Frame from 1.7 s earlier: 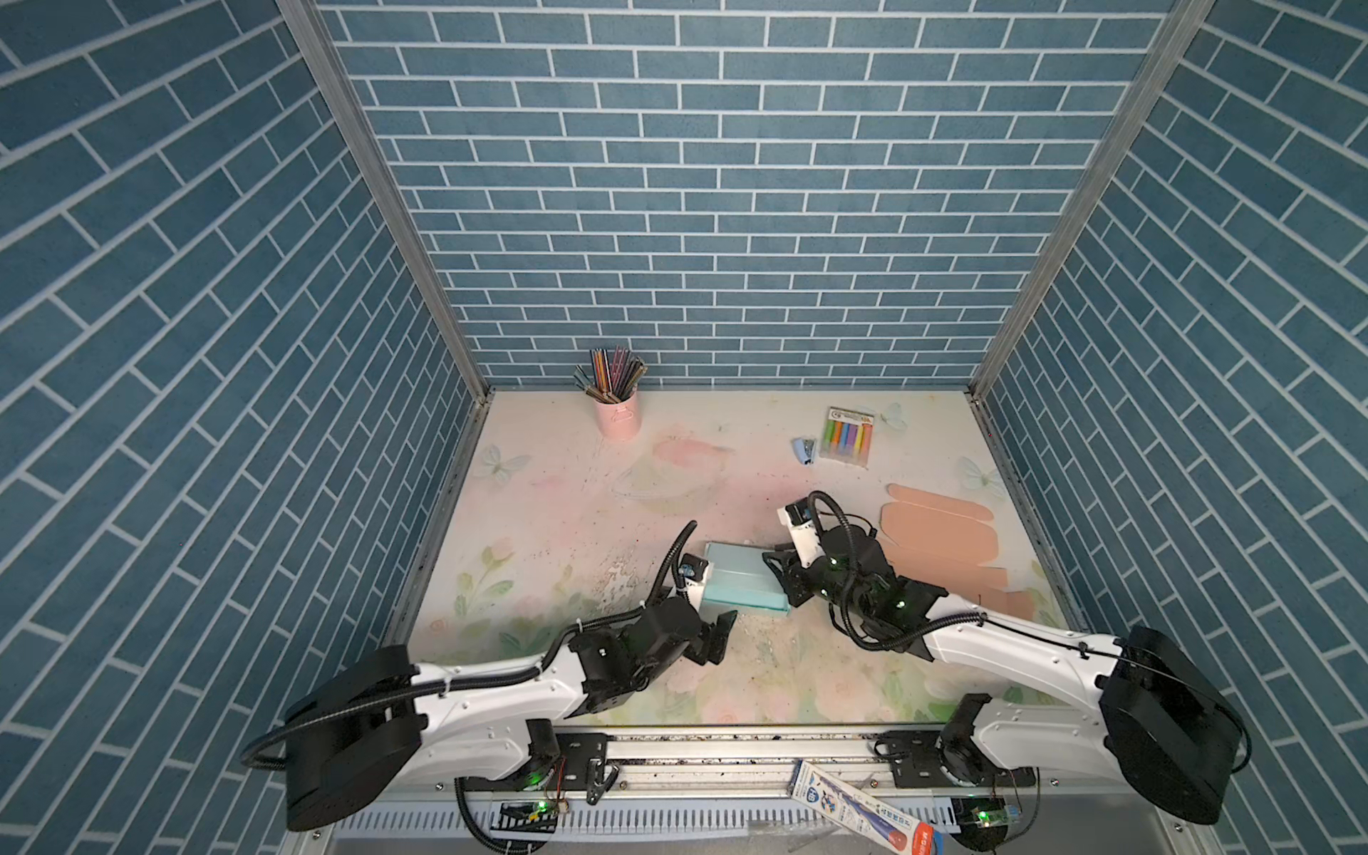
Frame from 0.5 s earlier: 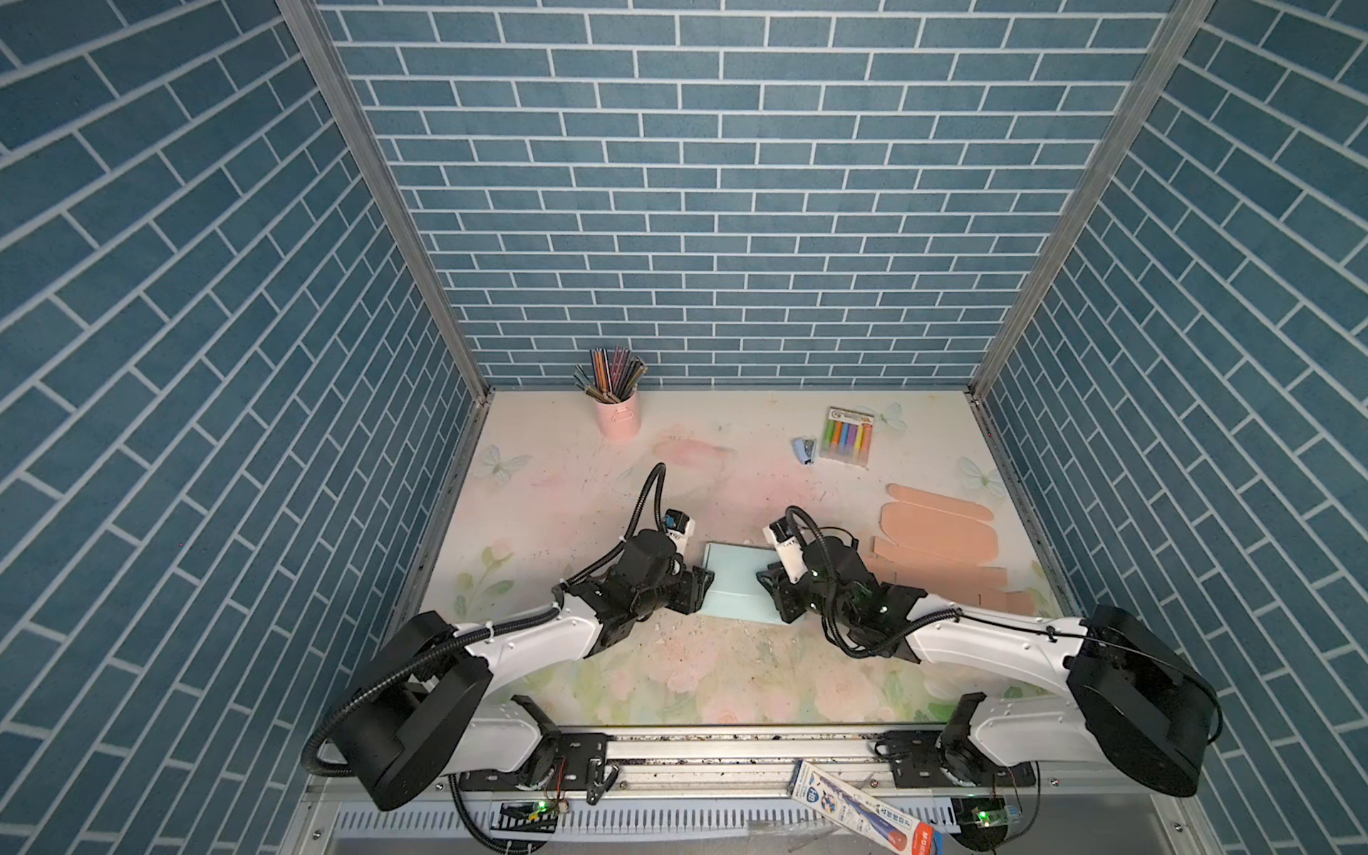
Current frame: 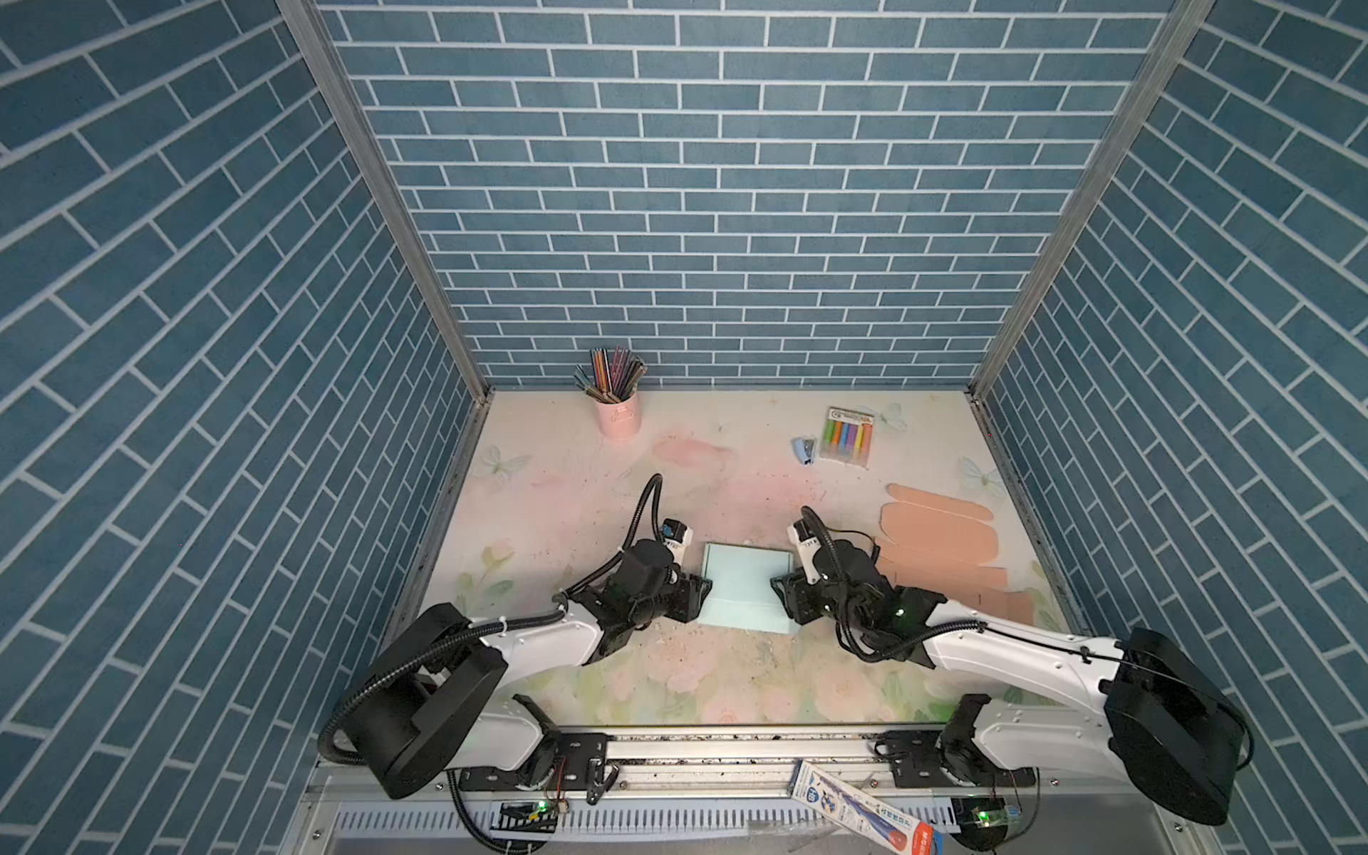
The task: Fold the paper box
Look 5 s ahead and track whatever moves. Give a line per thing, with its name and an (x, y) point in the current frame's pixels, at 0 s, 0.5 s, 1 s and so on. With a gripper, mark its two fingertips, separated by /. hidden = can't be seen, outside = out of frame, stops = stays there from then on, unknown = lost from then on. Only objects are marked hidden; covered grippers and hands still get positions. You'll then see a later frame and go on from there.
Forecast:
robot's left gripper: (686, 577)/(710, 585) (690, 581)/(710, 587) (693, 582)/(708, 586) (683, 575)/(706, 582) (682, 596)/(710, 606) (684, 608)/(711, 617) (695, 614)/(722, 624) stops
robot's right gripper: (773, 581)/(796, 573) (777, 592)/(801, 587) (759, 581)/(780, 576) (757, 576)/(791, 568) (756, 616)/(793, 603) (752, 625)/(790, 612) stops

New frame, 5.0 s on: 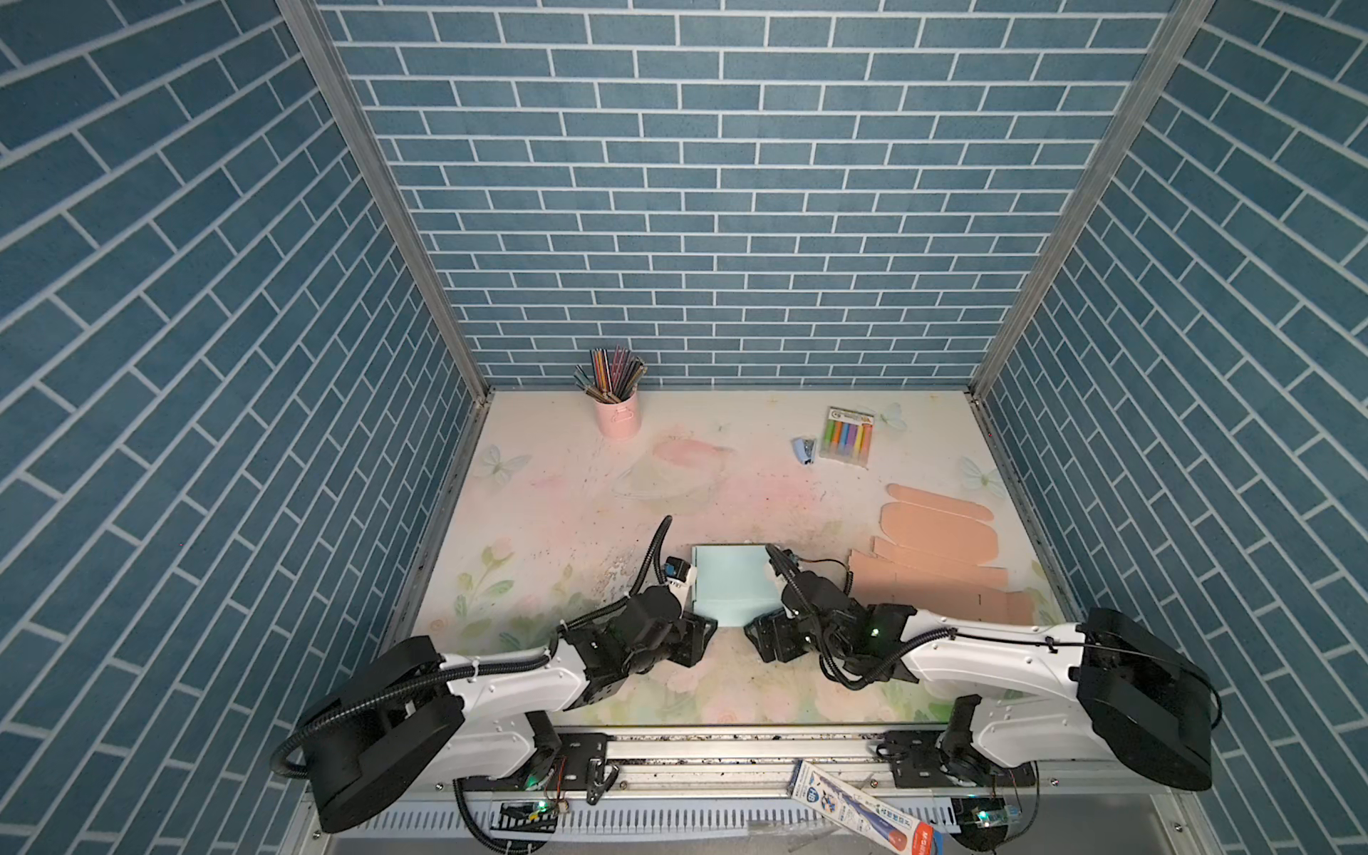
robot's left gripper: (694, 618)/(716, 625) (694, 615)/(718, 623) (693, 611)/(712, 617) (692, 613)/(708, 617) (691, 613)/(707, 618) (688, 609)/(703, 614) (714, 614)/(722, 618) (724, 611)/(732, 614) stops
robot's right gripper: (746, 631)/(782, 616) (748, 628)/(785, 614) (750, 625)/(785, 612) (755, 622)/(787, 611) (758, 616)/(793, 605) (774, 579)/(812, 568) (763, 530)/(801, 520) (744, 546)/(777, 536) (742, 561)/(769, 552) stops

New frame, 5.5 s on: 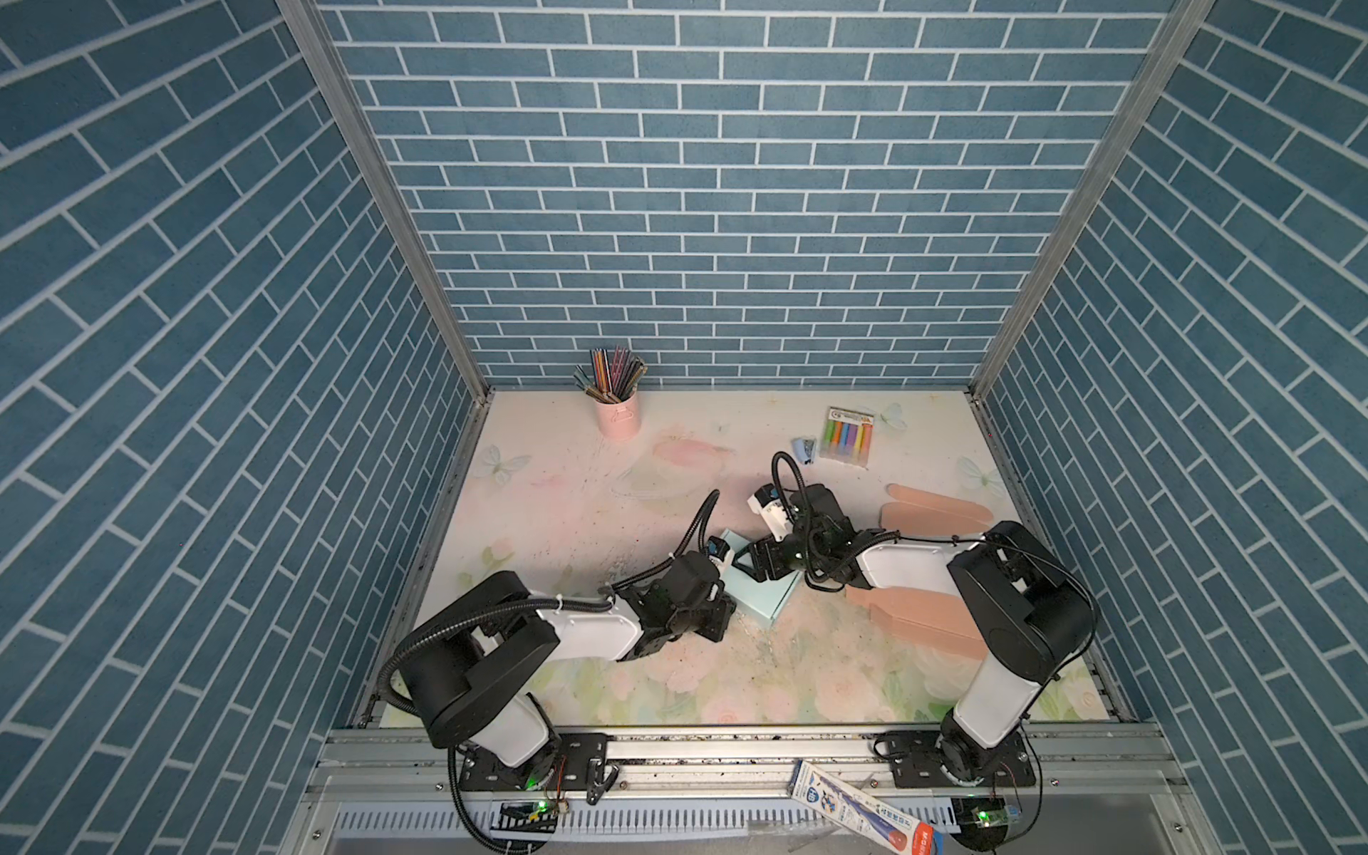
light blue paper box: (757, 577) (753, 575) (747, 574) (741, 573) (744, 573) (746, 573) (738, 567) (717, 540) (701, 507) (696, 493) (694, 494)
robot's left gripper: (722, 600)/(734, 605) (719, 596)/(731, 601) (706, 599)/(721, 605) (685, 579)/(705, 585) (684, 543)/(709, 548) (694, 550)/(716, 554) (694, 553)/(711, 556) (672, 542)/(689, 543) (661, 499)/(677, 497) (659, 496)/(676, 494) (648, 487)/(680, 484)
robot's right gripper: (729, 563)/(752, 553) (724, 556)/(747, 545) (723, 560)/(753, 547) (749, 546)/(785, 530) (773, 613)/(807, 604) (757, 611)/(790, 605) (743, 593)/(776, 587) (721, 548)/(753, 540) (707, 507)/(737, 501) stops

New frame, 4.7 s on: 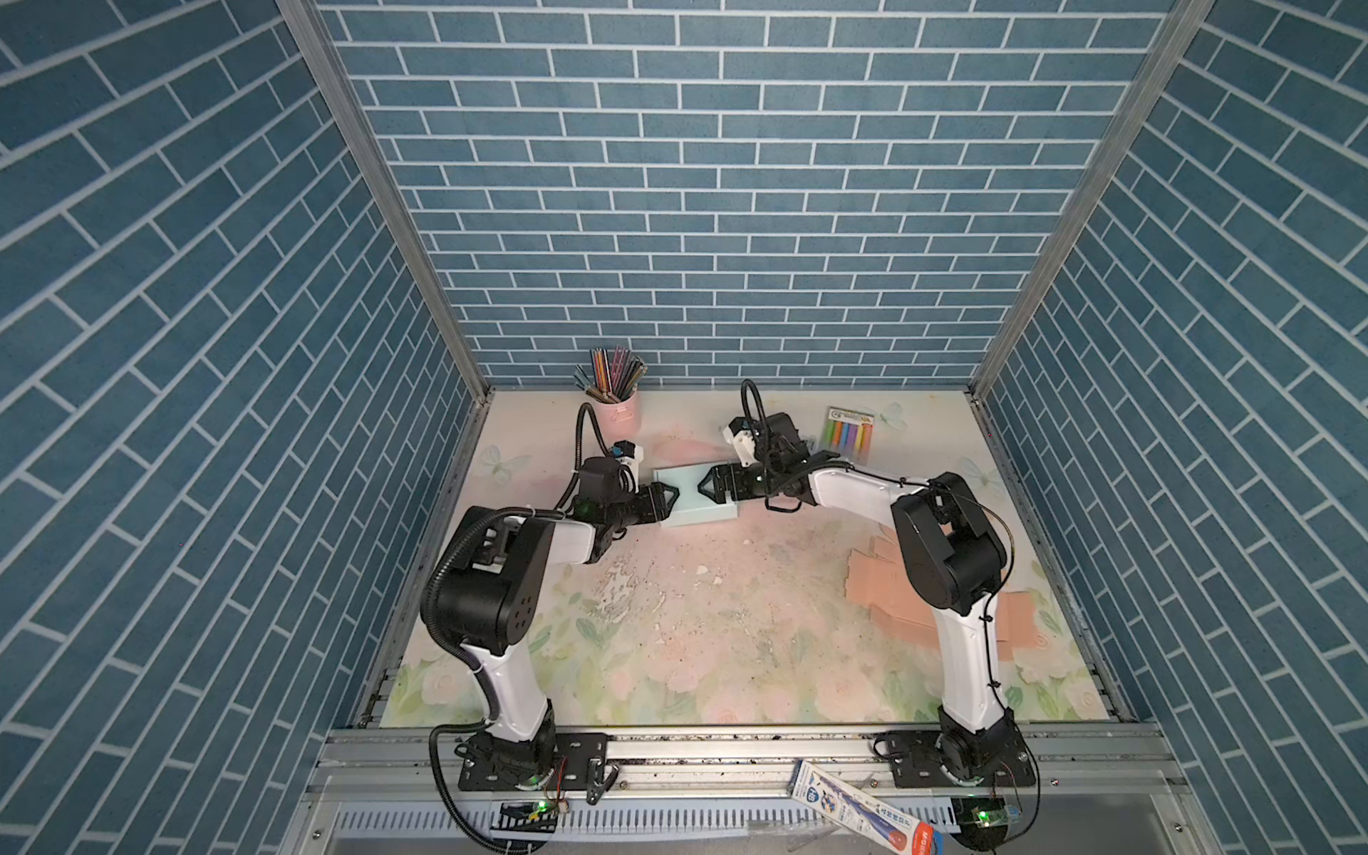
robot's left gripper: (656, 494)/(677, 491) (639, 486)/(673, 484) (627, 508)/(662, 508) (623, 509)/(660, 509) (624, 515)/(661, 516) (651, 533)/(689, 541) (672, 551)/(710, 562) (669, 551)/(708, 561) (667, 547)/(705, 554) (691, 521)/(720, 525) (689, 522)/(715, 526)
robot's right gripper: (698, 489)/(732, 484) (709, 506)/(742, 501) (706, 503)/(738, 497) (691, 497)/(722, 490) (690, 496)/(721, 490) (777, 497)/(821, 488) (832, 561)/(878, 565) (806, 576)/(848, 579) (779, 587)/(818, 584) (797, 573)/(840, 571) (814, 563)/(860, 563)

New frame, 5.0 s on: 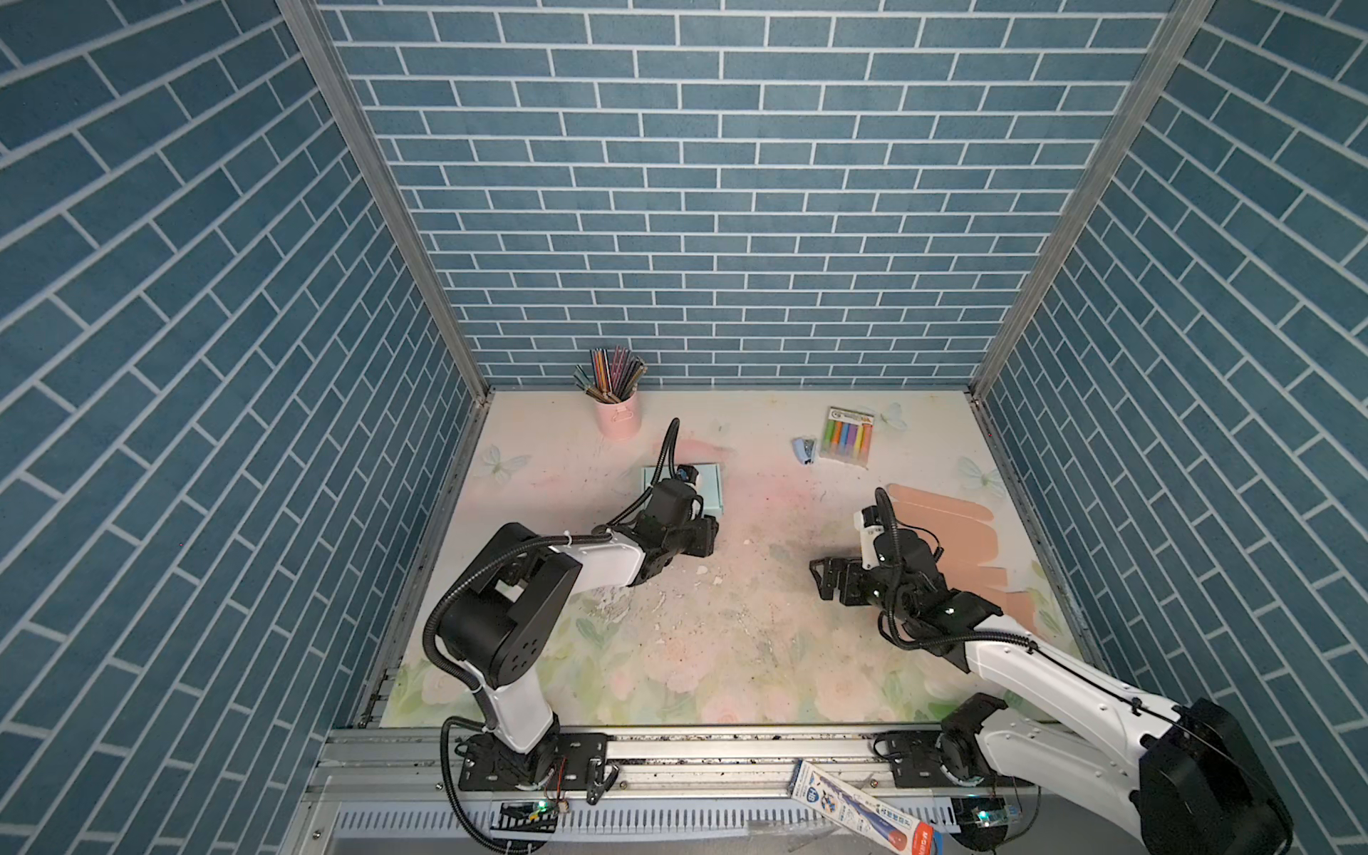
light blue paper box: (682, 494) (680, 480) (677, 467) stops
salmon cardboard box blank: (940, 571) (940, 571) (940, 571) (942, 573) (943, 575) (942, 574) (940, 571) (940, 571) (936, 573) (823, 551) (754, 580)
robot's left gripper: (690, 522)/(716, 526) (683, 511)/(707, 514) (678, 493)/(702, 495) (673, 502)/(704, 504) (701, 534)/(736, 546) (689, 550)/(725, 563) (688, 544)/(724, 558) (687, 543)/(722, 557) (672, 534)/(708, 548) (649, 529)/(683, 535) (629, 525)/(661, 526)
robot's right gripper: (813, 564)/(858, 565) (824, 559)/(870, 560) (824, 557)/(870, 558) (852, 546)/(902, 552) (865, 550)/(908, 552) (874, 545)/(897, 545) (883, 550)/(891, 549) (888, 549)/(892, 549) (889, 548)/(890, 548) (796, 539)/(797, 538) (736, 607)/(737, 606)

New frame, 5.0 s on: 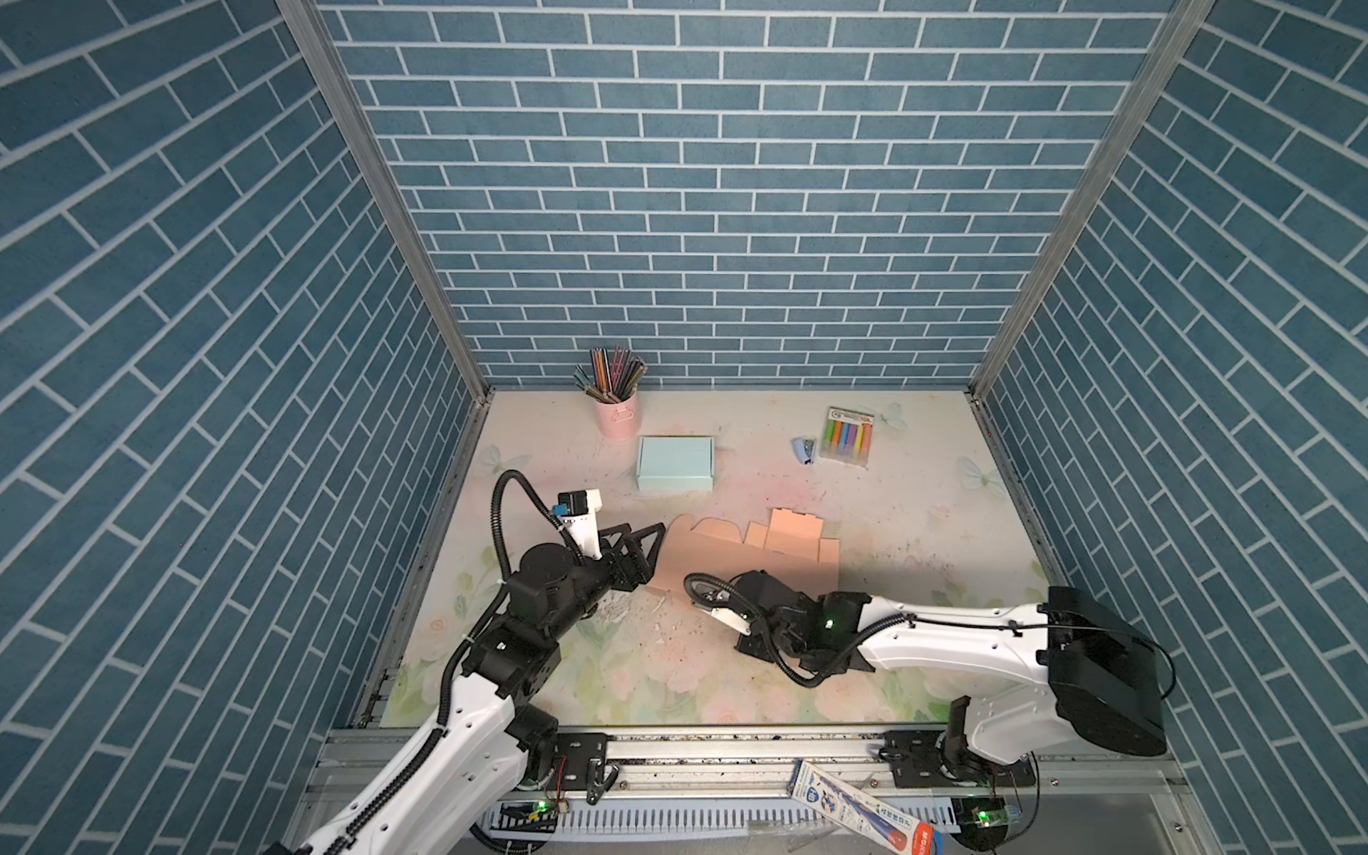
robot's left gripper: (630, 526)/(663, 527) (653, 552)/(688, 557) (685, 582)/(719, 596) (696, 582)/(729, 599) (705, 593)/(734, 609) (714, 604)/(740, 617) (721, 612)/(743, 623) (724, 612)/(745, 623) stops
robot's right gripper: (734, 611)/(735, 610) (727, 623)/(741, 598) (822, 585)/(854, 588) (835, 594)/(862, 601) (826, 594)/(847, 601) (817, 594)/(834, 600) (817, 598)/(828, 603) (814, 599)/(824, 604) (815, 591)/(820, 594) (815, 575)/(819, 576) (809, 583)/(821, 589)

